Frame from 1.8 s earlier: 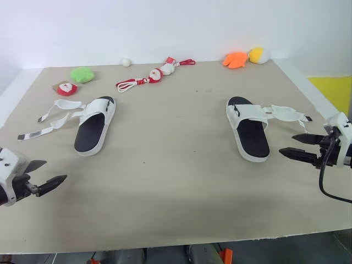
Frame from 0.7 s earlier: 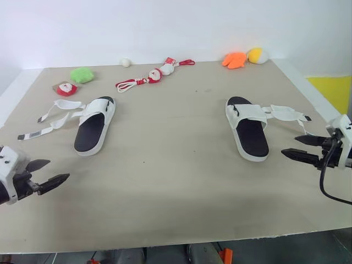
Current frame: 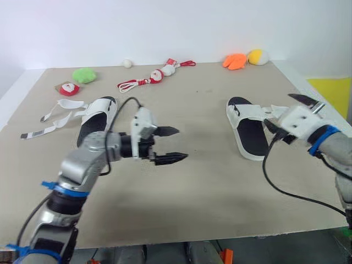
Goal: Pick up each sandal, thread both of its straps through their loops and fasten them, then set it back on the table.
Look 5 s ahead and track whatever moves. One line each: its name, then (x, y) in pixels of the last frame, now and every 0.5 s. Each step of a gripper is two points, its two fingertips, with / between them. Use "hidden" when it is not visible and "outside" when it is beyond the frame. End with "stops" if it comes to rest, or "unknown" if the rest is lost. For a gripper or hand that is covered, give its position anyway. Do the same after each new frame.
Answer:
white sandal with black footbed: (249, 126) (249, 126) (249, 126) (248, 127) (211, 143) (198, 153) (197, 155) (198, 154) (199, 152) stops
left gripper: (179, 131)/(188, 155) (205, 125)/(217, 147) (197, 123)/(211, 144) (193, 122)/(207, 143) (161, 116)/(175, 135) (144, 120)/(157, 137) (141, 122)/(155, 139) (145, 128)/(156, 141) (152, 137)/(159, 143) (163, 150)/(165, 149) (171, 156)/(173, 154)
right gripper: (288, 95)/(264, 120) (265, 106)/(256, 119) (258, 104)/(253, 118) (250, 109)/(249, 117) (207, 130)/(209, 134) (190, 145)/(193, 147) (187, 145)/(190, 147) (196, 133)/(195, 140) (213, 116)/(205, 131) (224, 104)/(211, 125) (209, 103)/(205, 116)

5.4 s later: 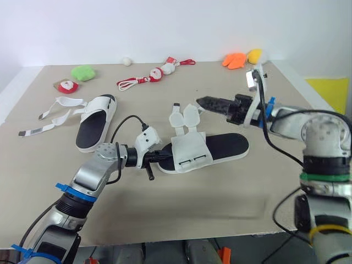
white sandal with black footbed: (200, 151) (200, 151) (200, 151) (199, 151) (199, 152) (199, 152) (199, 152) (199, 152) (199, 152) (197, 148) (195, 145)
right gripper: (196, 100)/(201, 106) (191, 97)/(199, 112) (190, 99)/(198, 119) (188, 100)/(195, 119) (187, 105)/(191, 114) (185, 104)/(190, 114) (180, 100)/(191, 116) (179, 101)/(188, 112) (183, 94)/(185, 98) (171, 91)/(174, 94) (166, 130)/(168, 133)

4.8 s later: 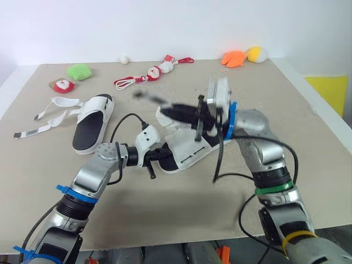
white sandal with black footbed: (195, 144) (196, 146) (195, 147) (197, 148) (199, 148) stops
right gripper: (160, 110)/(162, 112) (174, 160)/(178, 163) (179, 152)/(189, 172) (182, 160)/(192, 178) (182, 178)/(189, 182) (182, 184)/(187, 179) (184, 148)/(187, 148) (190, 133)/(193, 134) (193, 138)/(196, 138) (193, 132)/(195, 134) (194, 135)/(196, 135)

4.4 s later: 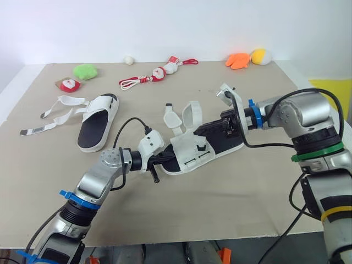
right gripper: (193, 132)/(195, 133) (194, 134)/(196, 135) (194, 136)/(196, 137) (195, 138)/(197, 138) (195, 135)/(197, 136) (193, 139)/(196, 140) (195, 143)/(197, 143) (197, 148)/(200, 147) (200, 152)/(203, 150) (205, 162)/(207, 156) (221, 189)/(219, 172)

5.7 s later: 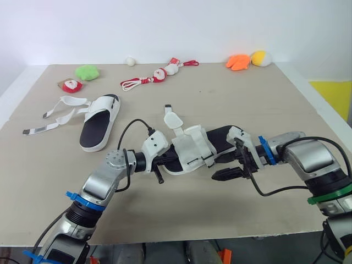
white sandal with black footbed: (201, 147) (201, 147) (203, 149) (212, 158) stops
left gripper: (181, 159)/(183, 156) (181, 159)/(183, 156) (182, 160)/(184, 157) (185, 161)/(187, 158) (185, 162)/(187, 159) (186, 162)/(188, 159) (186, 163)/(188, 160) stops
right gripper: (211, 178)/(213, 161) (206, 175)/(208, 168) (209, 177)/(210, 175) (218, 196)/(219, 193) (225, 208)/(223, 195) (232, 220)/(227, 198) (236, 215)/(229, 195) (221, 200)/(230, 206) (213, 181)/(222, 190) (207, 161)/(213, 167) (200, 141)/(204, 144)

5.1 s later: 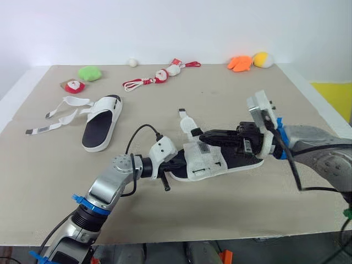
right gripper: (199, 137)/(202, 140) (201, 132)/(204, 134) (203, 127)/(205, 129) (204, 129)/(207, 130) (206, 130)/(208, 132) (207, 131)/(209, 133) (208, 118)/(210, 119) (200, 135)/(202, 136) (188, 118)/(190, 120) (179, 118)/(182, 121) (177, 118)/(180, 120)

